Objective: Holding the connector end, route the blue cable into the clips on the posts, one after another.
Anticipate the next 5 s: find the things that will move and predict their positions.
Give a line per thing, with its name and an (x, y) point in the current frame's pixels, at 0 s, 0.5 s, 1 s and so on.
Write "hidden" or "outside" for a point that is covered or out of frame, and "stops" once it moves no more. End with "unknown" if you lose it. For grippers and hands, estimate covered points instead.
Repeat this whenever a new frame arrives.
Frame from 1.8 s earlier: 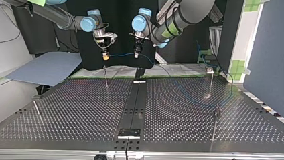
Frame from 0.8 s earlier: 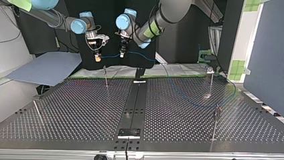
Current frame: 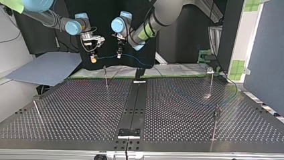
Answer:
robot's left gripper: (118, 56) (117, 56) (114, 60) (112, 62) (112, 63) (109, 65) (109, 68) (109, 68) (112, 63) (111, 63) (108, 65)
robot's right gripper: (95, 59) (92, 59) (87, 57) (85, 60) (85, 60) (85, 61) (84, 64) stops

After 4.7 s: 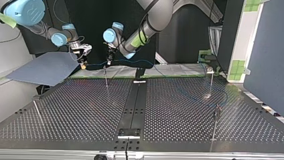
robot's left gripper: (108, 63) (108, 67) (111, 69) (112, 73) (112, 73) (114, 78) (113, 80) (113, 80) (114, 77) (115, 74) (113, 66)
robot's right gripper: (85, 65) (85, 66) (84, 67) (84, 69) (84, 70) (83, 71) (83, 73) (83, 76) stops

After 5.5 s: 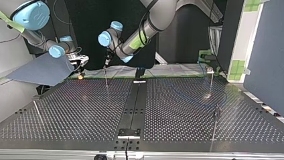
robot's left gripper: (107, 61) (107, 63) (107, 63) (106, 62) (106, 59) (100, 58) (103, 63) (107, 65) (114, 60) (121, 56) (127, 54)

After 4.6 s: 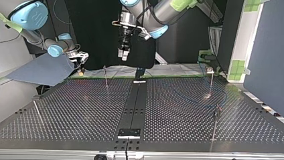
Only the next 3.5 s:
robot's left gripper: (122, 56) (129, 53) (140, 44) (147, 39) stops
robot's right gripper: (82, 72) (77, 72) (69, 79) stops

